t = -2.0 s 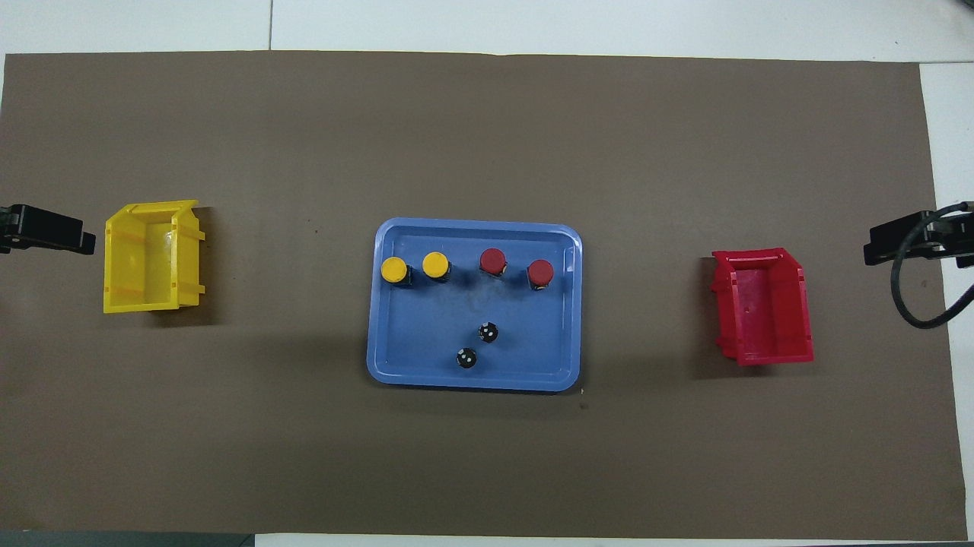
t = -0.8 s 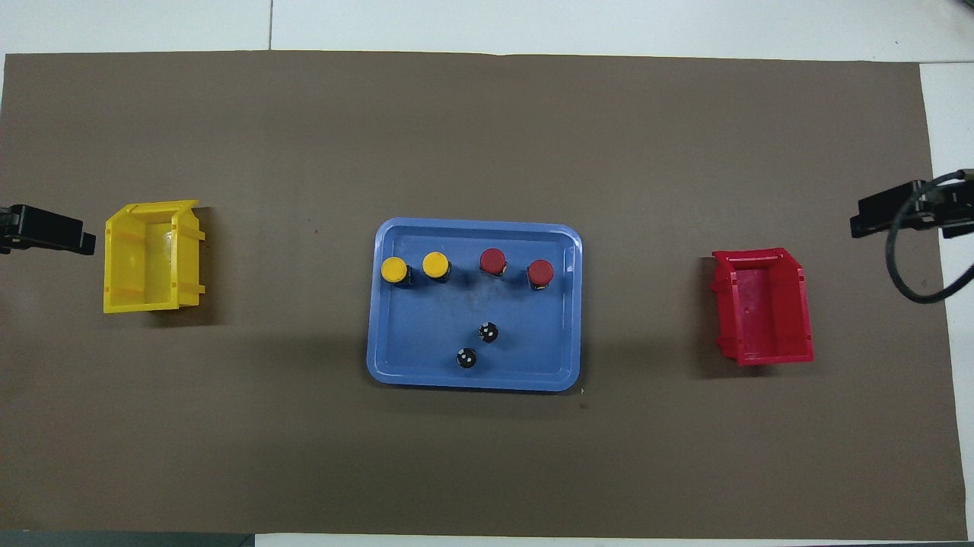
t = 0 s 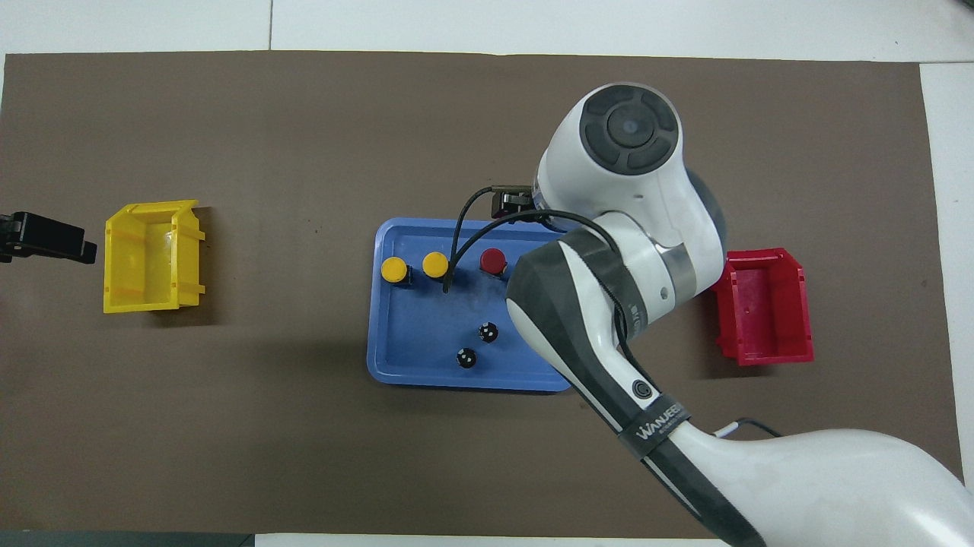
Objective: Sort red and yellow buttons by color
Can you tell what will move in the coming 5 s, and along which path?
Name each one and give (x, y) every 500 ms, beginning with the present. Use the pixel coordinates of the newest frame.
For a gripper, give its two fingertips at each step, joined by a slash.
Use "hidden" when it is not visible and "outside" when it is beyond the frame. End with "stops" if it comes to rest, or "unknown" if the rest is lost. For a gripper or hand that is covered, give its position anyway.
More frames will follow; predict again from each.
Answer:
red button: hidden (540, 273) hidden hidden (626, 251) hidden hidden hidden hidden (764, 325) (764, 325)
yellow button: (396, 270) (396, 270) (396, 270) (396, 270) (396, 270) (396, 270) (396, 270) (396, 270) (396, 270) (363, 259) (246, 242)
robot's left gripper: (86, 252)/(7, 252) (60, 257)/outside (61, 257)/outside (54, 257)/outside (91, 236)/(9, 239) (304, 233)/(250, 241) (398, 249)/(353, 257) (409, 265)/(366, 272) (407, 265)/(374, 270) (390, 249)/(365, 255) (190, 218)/(162, 223)
robot's right gripper: (581, 217)/(518, 213) (580, 257)/(527, 254) (570, 269)/(526, 267) (556, 274)/(532, 273) (635, 245)/(607, 244) (772, 274)/(742, 276) (798, 297)/(771, 301) (790, 310)/(764, 314) (782, 321)/(757, 324) (792, 315)/(753, 321) (713, 233)/(662, 239)

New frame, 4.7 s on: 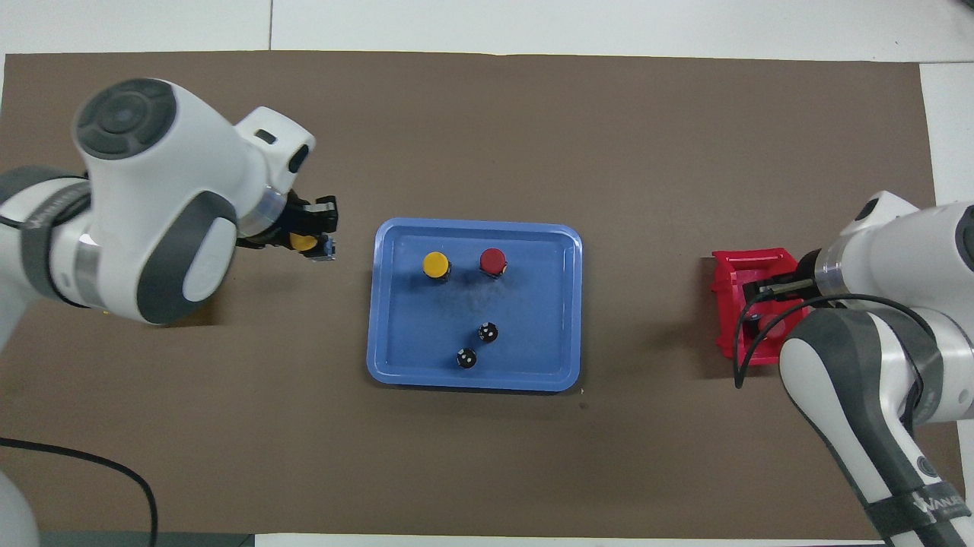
yellow button: (310, 245) (184, 240) (107, 246) (133, 268) (145, 274) (146, 275) (146, 275) hidden hidden (146, 275) (146, 275)
yellow button: (435, 266) (435, 266) (435, 266) (435, 266) (435, 266) (435, 266) (435, 266) (435, 266) (435, 266) (435, 266) (400, 249)
robot's left gripper: (317, 233)/(290, 240) (115, 221)/(87, 226) (108, 241)/(82, 245) (136, 257)/(111, 261) (153, 271)/(129, 274) (162, 260)/(118, 265) (172, 219)/(108, 225) (359, 233)/(296, 238) (436, 237)/(380, 244) (455, 252)/(408, 258) (442, 255)/(419, 259)
robot's right gripper: (796, 283)/(752, 290) (618, 212)/(567, 214) (515, 238)/(471, 237) (515, 254)/(474, 253) (509, 260)/(484, 260) (558, 234)/(531, 232) (761, 247)/(730, 249) (798, 249)/(771, 254) (785, 267)/(760, 273) (773, 275)/(749, 281) (771, 275)/(747, 281)

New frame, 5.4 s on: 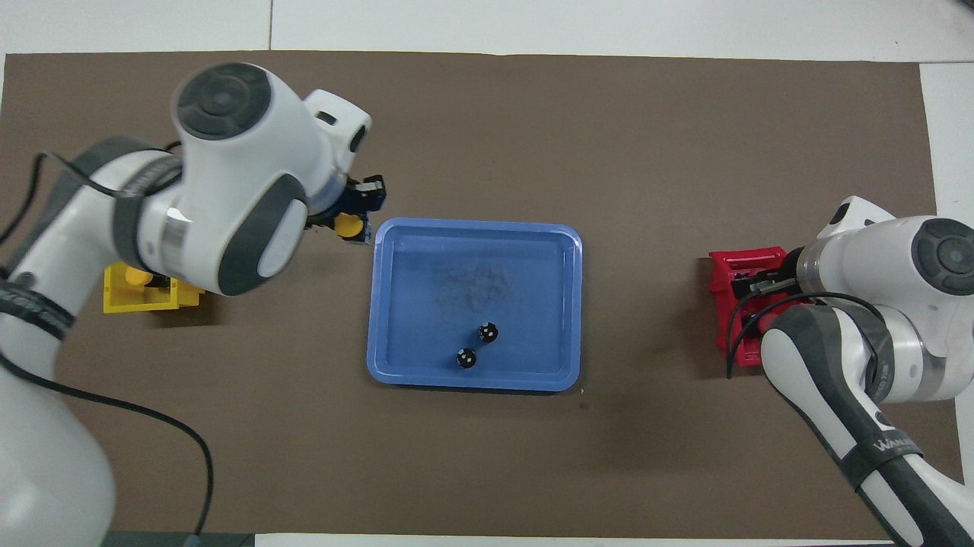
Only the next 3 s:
yellow button: (352, 226) (119, 199) (116, 219) (143, 230) stops
robot's left gripper: (370, 217)/(344, 225) (114, 182)/(86, 185) (120, 206)/(93, 206) (145, 217)/(120, 217) (158, 225)/(134, 225) (157, 223)/(131, 222) (151, 211)/(107, 211)
robot's right gripper: (785, 272)/(741, 283) (854, 248)/(788, 264) (969, 252)/(883, 267) outside/(908, 249) outside/(907, 247) stops

